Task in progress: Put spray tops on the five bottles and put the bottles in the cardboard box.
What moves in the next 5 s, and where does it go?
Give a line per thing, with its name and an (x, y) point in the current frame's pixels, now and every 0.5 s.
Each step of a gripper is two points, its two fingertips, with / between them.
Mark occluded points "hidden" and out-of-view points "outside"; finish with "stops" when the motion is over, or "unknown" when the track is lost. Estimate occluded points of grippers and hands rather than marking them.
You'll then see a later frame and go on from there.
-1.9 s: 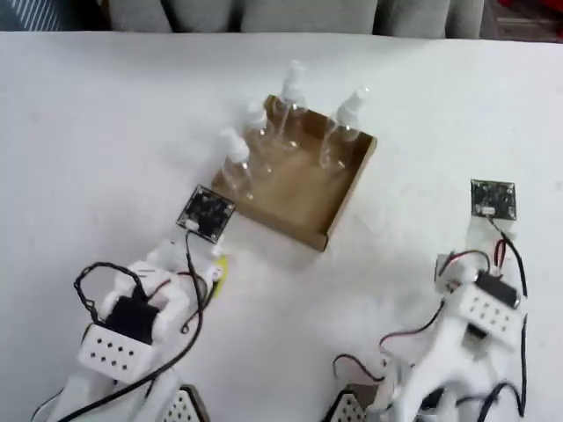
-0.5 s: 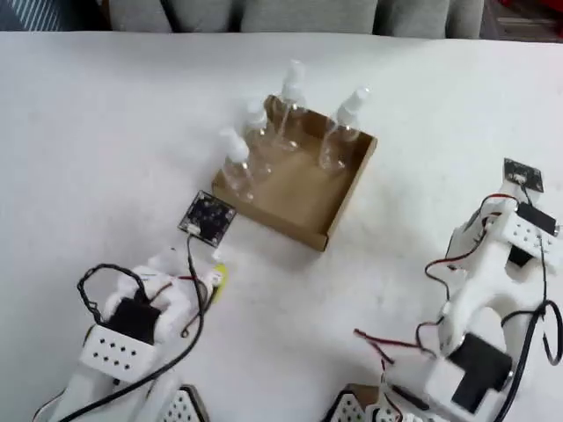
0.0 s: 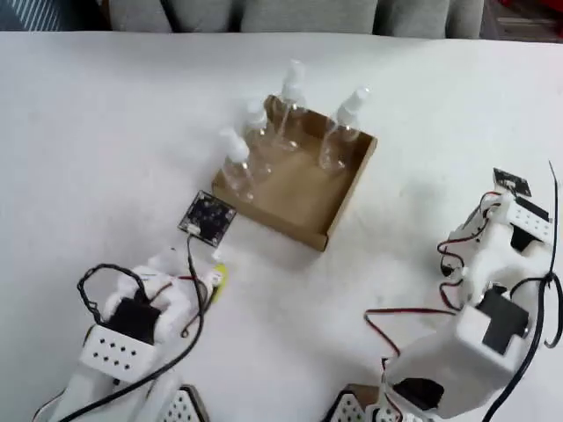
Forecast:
clear plastic bottle: hidden hidden hidden hidden (285, 207) (271, 236) (273, 240) stops
white spray top: hidden hidden hidden hidden (56, 117) (110, 77) (198, 67) (208, 105) (233, 135) (257, 165) (267, 184)
left gripper: (198, 257)/(216, 264) (198, 258)/(216, 265) (177, 235)/(198, 239) (102, 171)/(137, 169) (36, 113)/(91, 103) (88, 76)/(146, 68) (176, 60)/(227, 62) (186, 93)/(231, 98) (213, 126)/(255, 134) (241, 159)/(279, 169) (252, 178)/(293, 192)
right gripper: (443, 271)/(482, 287) (449, 264)/(483, 280) (428, 223)/(468, 227) (338, 206)/(376, 193) (255, 200)/(287, 178) (237, 224)/(266, 200) (239, 228)/(268, 204) stops

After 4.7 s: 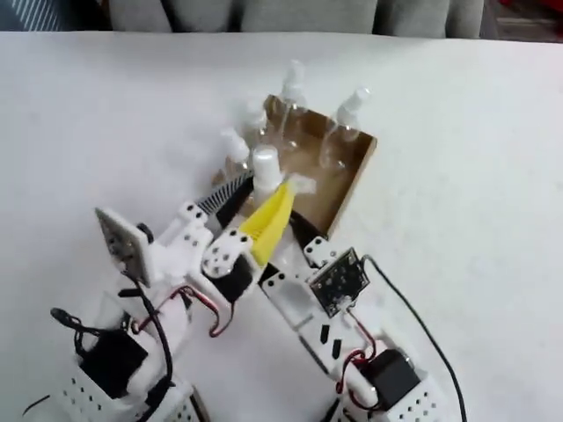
clear plastic bottle: (274, 241) (275, 241) (277, 240) (279, 240) (301, 229) (304, 216) (294, 203) (291, 202) (300, 218) (302, 223) (308, 226)
white spray top: (267, 177) (267, 189) (266, 201) (265, 213) (292, 199) (297, 182) (287, 164) (286, 162) (297, 183) (300, 189) (307, 195)
left gripper: (252, 172)/(289, 183) (251, 183)/(296, 198) (250, 193)/(304, 213) (249, 203)/(312, 229) (249, 217)/(303, 251) (263, 236)/(302, 265) (287, 258)/(308, 275) (300, 268)/(310, 278) (298, 262)/(307, 271) stops
right gripper: (240, 229)/(268, 205) (242, 228)/(271, 205) (244, 228)/(274, 205) (246, 228)/(277, 205) (271, 212)/(307, 193) (274, 200)/(313, 183) (263, 190)/(303, 175) (260, 190)/(301, 175) (269, 205)/(311, 190) (272, 209)/(314, 193) (278, 211)/(321, 194)

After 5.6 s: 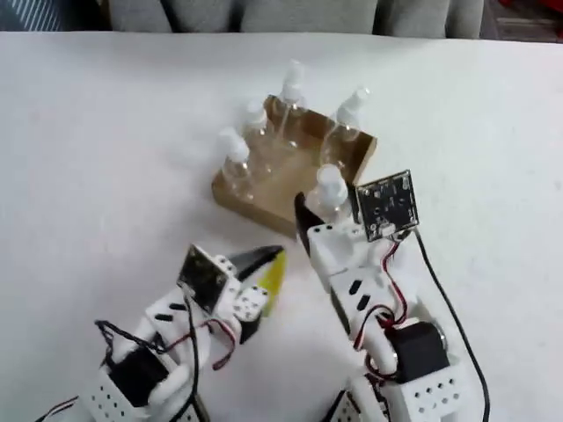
clear plastic bottle: (327, 211) (331, 199) (329, 183) (322, 186) (320, 190) (319, 188) (319, 187) (321, 190) stops
white spray top: (332, 186) (334, 178) (331, 161) (323, 162) (320, 168) (318, 164) (318, 163) (324, 161) stops
left gripper: (281, 247)/(285, 251) (228, 229)/(233, 231) (210, 223)/(215, 224) stops
right gripper: (300, 193)/(345, 182) (303, 175)/(344, 165) (305, 158)/(340, 149) (298, 164)/(334, 156) (297, 171)/(333, 164) (296, 171)/(333, 163) (296, 170)/(333, 163) (300, 172)/(346, 162) (303, 173)/(357, 162) (304, 170)/(365, 159) (306, 155)/(372, 145)

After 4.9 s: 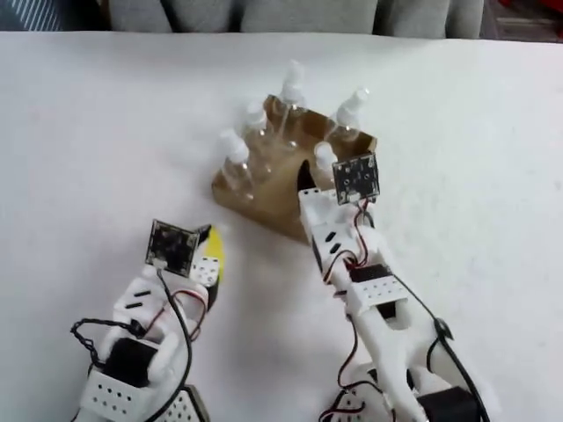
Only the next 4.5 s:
left gripper: (209, 226)/(215, 228) (209, 226)/(215, 228) (208, 224)/(212, 227) (177, 222)/(182, 223) (164, 236)/(170, 238) (163, 261)/(170, 263) (135, 275)/(142, 276) stops
right gripper: (305, 159)/(370, 149) (308, 142)/(376, 134) (356, 129)/(413, 124) (359, 170)/(372, 168) (355, 219)/(365, 219) (349, 260)/(359, 260) (354, 289)/(364, 289) stops

